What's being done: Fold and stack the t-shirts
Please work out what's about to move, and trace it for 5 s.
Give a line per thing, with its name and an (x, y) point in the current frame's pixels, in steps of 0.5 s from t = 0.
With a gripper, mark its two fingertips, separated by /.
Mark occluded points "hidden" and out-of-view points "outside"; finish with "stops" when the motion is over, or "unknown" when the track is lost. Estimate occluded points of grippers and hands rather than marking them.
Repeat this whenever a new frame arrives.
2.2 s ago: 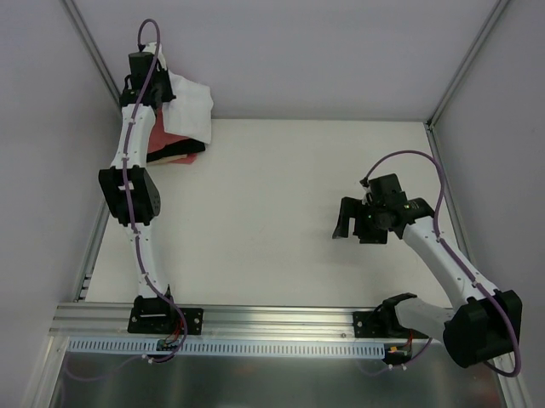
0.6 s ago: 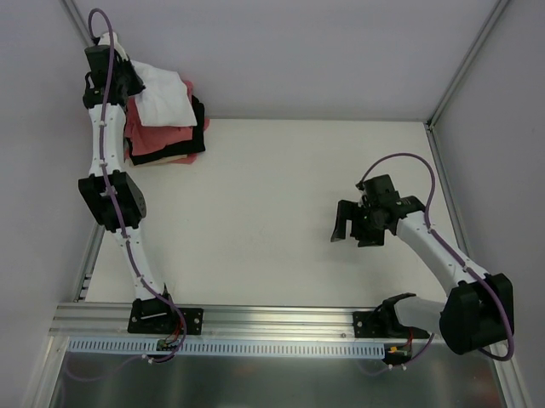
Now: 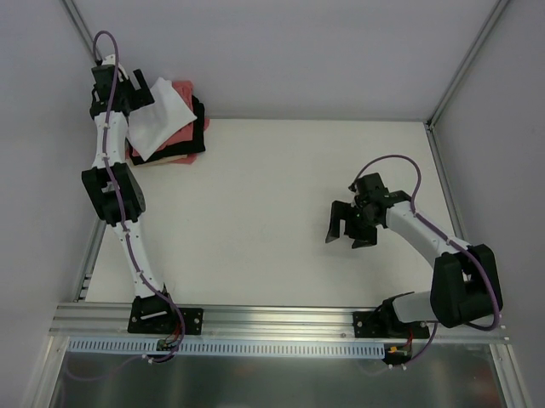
robot's left gripper: (125, 104)/(151, 96) (128, 56)/(164, 55) (172, 162)/(203, 162) (165, 211)/(197, 214) (159, 214)/(191, 215) (159, 214)/(191, 215) (160, 215)/(192, 216) (167, 150)/(198, 147) (184, 105)/(212, 105) (141, 119)/(171, 114) (114, 146)/(134, 129)
robot's right gripper: (327, 240)/(352, 246) (326, 234)/(351, 239) (345, 241)/(373, 243) (360, 240)/(390, 244) (357, 242)/(387, 246) (353, 242)/(382, 244) (294, 198)/(318, 198) (292, 216)/(315, 215) (300, 225)/(322, 224) (301, 231)/(323, 230) (303, 235)/(325, 235)

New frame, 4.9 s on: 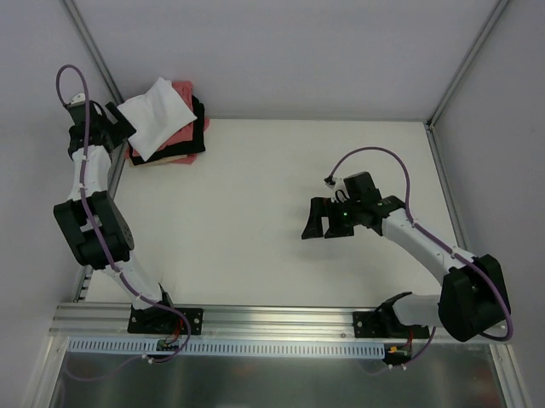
robot's left gripper: (108, 145)/(131, 128) (124, 146)/(138, 129) (123, 138)/(135, 122) (124, 134)/(136, 120) (131, 126)/(132, 125) (134, 118)/(135, 118) (130, 103)/(131, 103) (129, 120)/(146, 108) (120, 89)/(147, 81) (105, 75)/(139, 70) (148, 101)/(172, 93)

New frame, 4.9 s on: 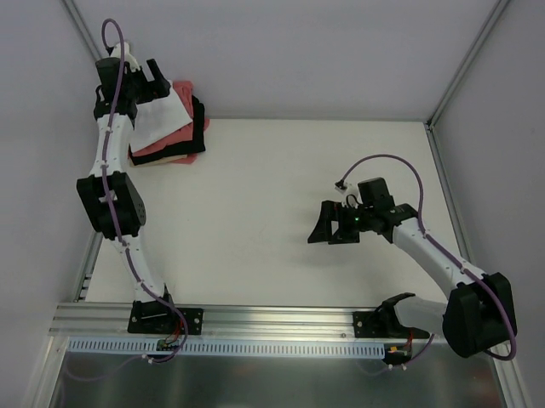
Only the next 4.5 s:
robot's left gripper: (143, 90)/(169, 84) (146, 119)/(169, 109) (146, 102)/(167, 91) (132, 84)/(157, 74) (132, 106)/(156, 96) (144, 124)/(162, 110) (145, 98)/(161, 85) (140, 111)/(166, 109) (153, 196)/(184, 197) (154, 196)/(185, 198)
robot's right gripper: (309, 240)/(328, 241) (307, 241)/(327, 244) (306, 239)/(326, 243) (305, 238)/(325, 242) (305, 239)/(325, 242) (305, 240)/(325, 243) (307, 241)/(327, 244) (326, 242)/(351, 241) (360, 227)/(392, 229) (372, 219)/(406, 222)

